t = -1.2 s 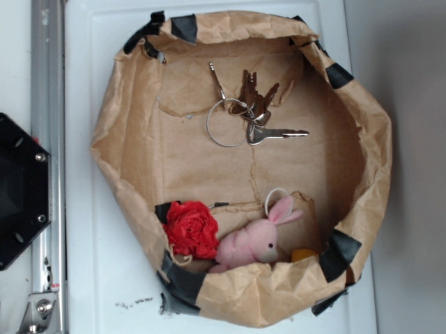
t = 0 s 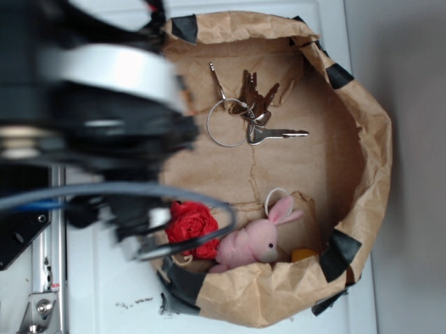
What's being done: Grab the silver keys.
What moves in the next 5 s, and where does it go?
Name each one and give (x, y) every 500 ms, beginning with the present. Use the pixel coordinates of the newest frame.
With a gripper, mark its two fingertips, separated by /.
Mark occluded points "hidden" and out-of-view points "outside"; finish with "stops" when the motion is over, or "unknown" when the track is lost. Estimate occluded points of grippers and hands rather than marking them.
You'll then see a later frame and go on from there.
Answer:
silver keys on ring: (254, 111) (254, 111) (254, 111) (254, 111) (254, 111) (254, 111) (254, 111) (254, 111) (252, 113) (247, 116) (242, 120)
black robot gripper: (150, 170)/(164, 94) (211, 160)/(223, 83) (247, 154)/(258, 78) (246, 157)/(256, 84) (250, 158)/(261, 91) (257, 139)/(273, 78) (254, 135)/(271, 78) (248, 133)/(265, 81) (244, 132)/(259, 88) (240, 130)/(251, 100) (237, 128)/(244, 111)

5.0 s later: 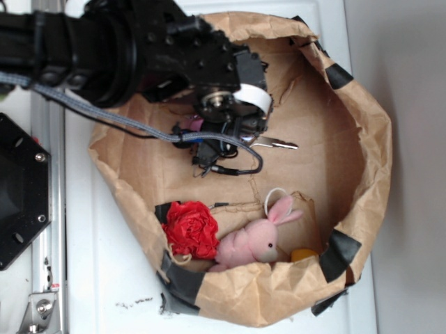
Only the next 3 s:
silver keys on ring: (242, 120) (233, 127) (232, 134) (243, 143) hidden hidden hidden
black robot gripper: (237, 128)/(244, 111) (227, 130)/(234, 114) (232, 128)/(239, 112) (256, 121)/(263, 105) (272, 117)/(279, 101) (286, 114)/(293, 98) (294, 113)/(301, 96)

